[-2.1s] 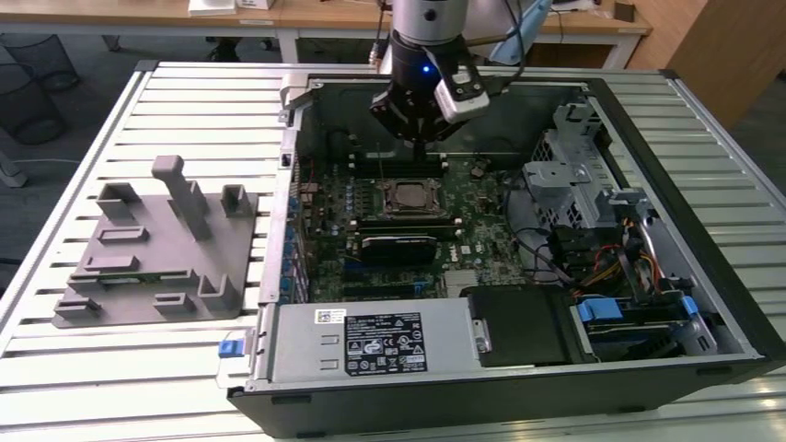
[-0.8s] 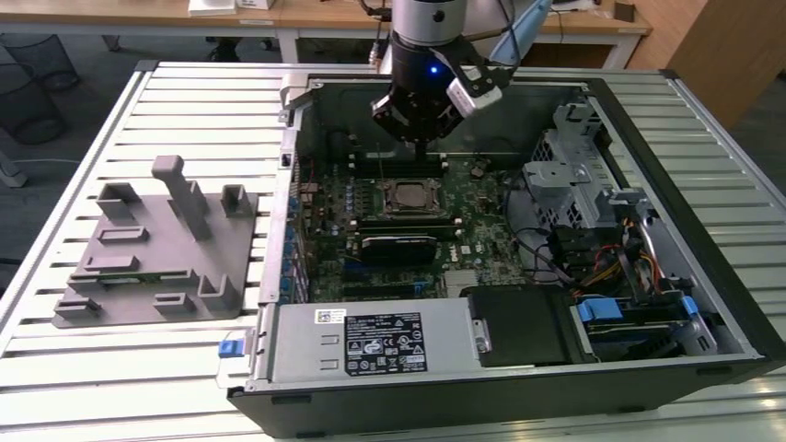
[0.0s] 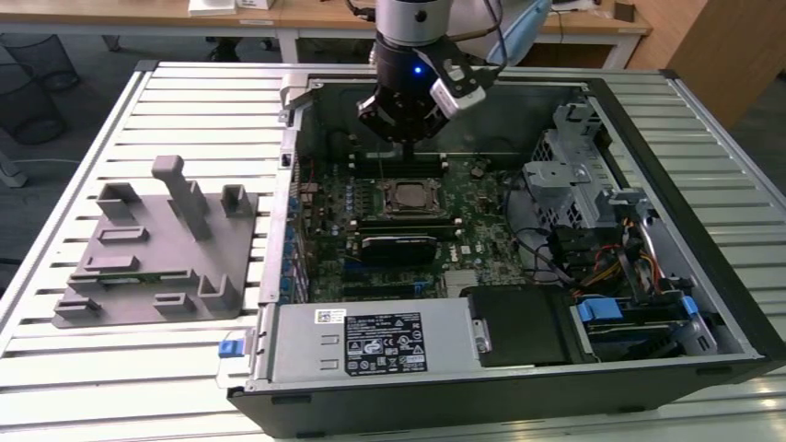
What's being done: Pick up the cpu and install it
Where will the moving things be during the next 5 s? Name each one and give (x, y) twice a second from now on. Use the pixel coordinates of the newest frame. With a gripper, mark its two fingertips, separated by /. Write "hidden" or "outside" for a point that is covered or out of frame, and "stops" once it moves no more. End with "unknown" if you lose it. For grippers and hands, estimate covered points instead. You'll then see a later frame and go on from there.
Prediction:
gripper: (406, 166)/(405, 166) (402, 166)/(402, 166) (402, 166)/(402, 166) (400, 166)/(400, 166) (388, 167)/(387, 167) (378, 167)/(377, 167) (373, 165)/(373, 165) (372, 164)/(372, 164) stops

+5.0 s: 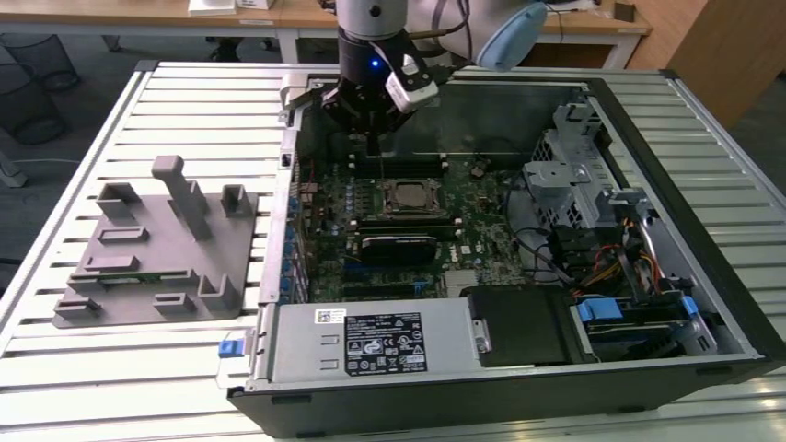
thin metal CPU socket lever: (382, 165) (384, 165) (388, 165) (394, 167) (400, 169) (405, 171) stops
gripper: (372, 159)/(372, 159) (377, 159)/(377, 159) (381, 159)/(381, 159) (390, 159)/(390, 159) (400, 159)/(400, 159) (402, 156)/(402, 156) (404, 160)/(404, 160) (406, 163)/(406, 163) (407, 167)/(406, 167) stops

